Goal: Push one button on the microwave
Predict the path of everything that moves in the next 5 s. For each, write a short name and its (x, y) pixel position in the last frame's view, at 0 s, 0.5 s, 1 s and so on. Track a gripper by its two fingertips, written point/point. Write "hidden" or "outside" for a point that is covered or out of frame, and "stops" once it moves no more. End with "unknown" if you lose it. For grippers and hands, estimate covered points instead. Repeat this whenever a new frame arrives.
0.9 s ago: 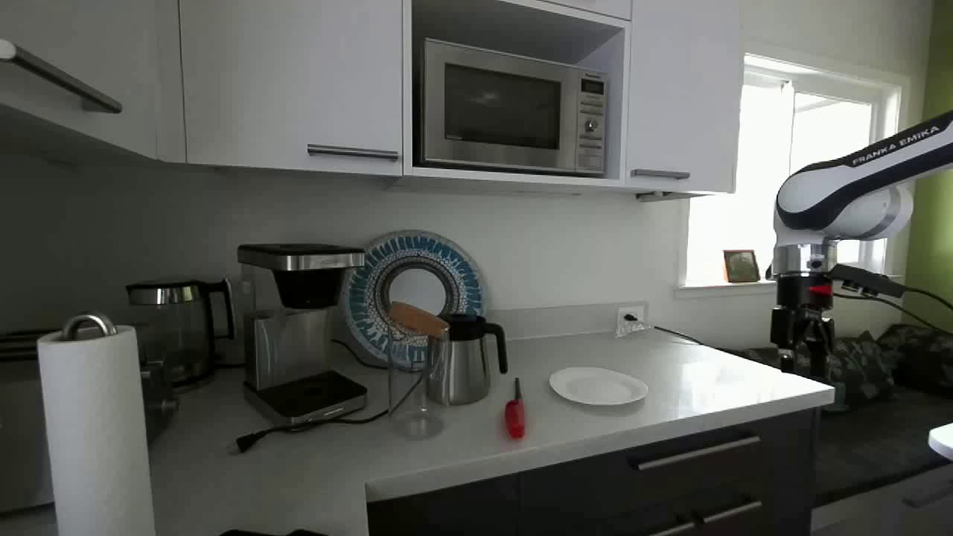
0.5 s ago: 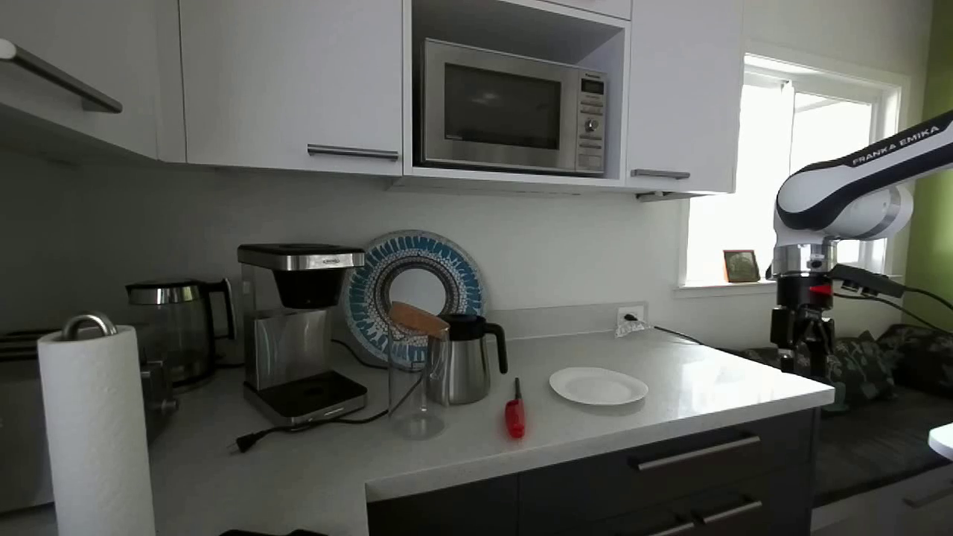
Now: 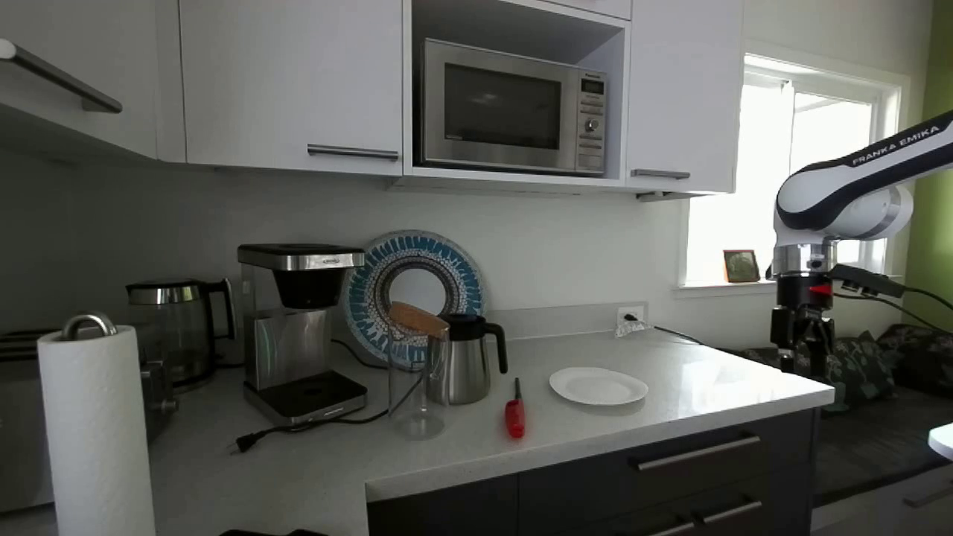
gripper: (818, 379)/(791, 376) (769, 318)/(748, 322) (728, 197)/(703, 200) (712, 144)/(682, 143) (688, 134)/(659, 130) (632, 135)/(604, 127) (614, 124)/(603, 120) (609, 121)/(609, 121) stops

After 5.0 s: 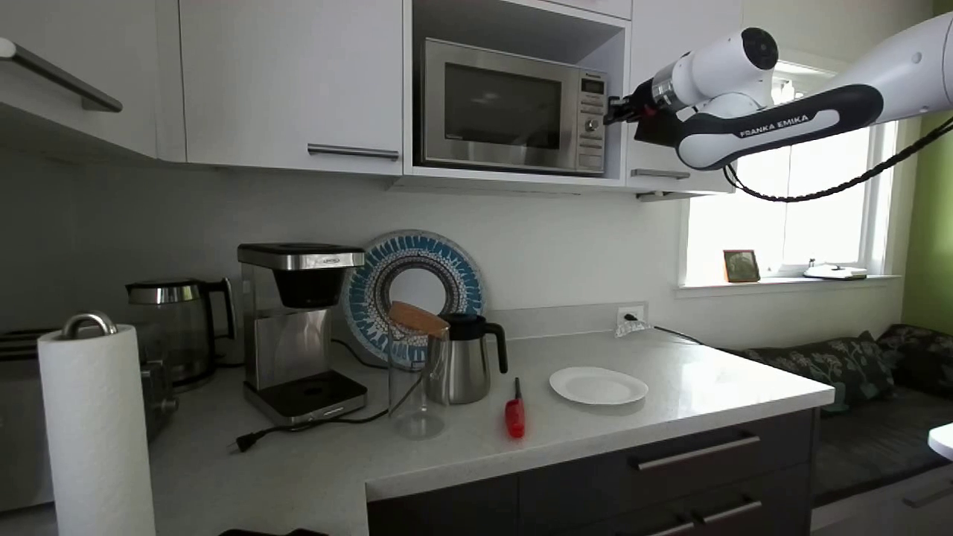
gripper: (604, 122)/(604, 122) (601, 135)/(600, 135) (599, 137)/(599, 137) (594, 137)/(594, 136) (589, 139)/(588, 138) (586, 138)/(586, 138) (586, 137)/(585, 137) (578, 143)/(577, 143) (580, 143)/(580, 143) (674, 153)/(669, 151) (755, 204)/(748, 198)

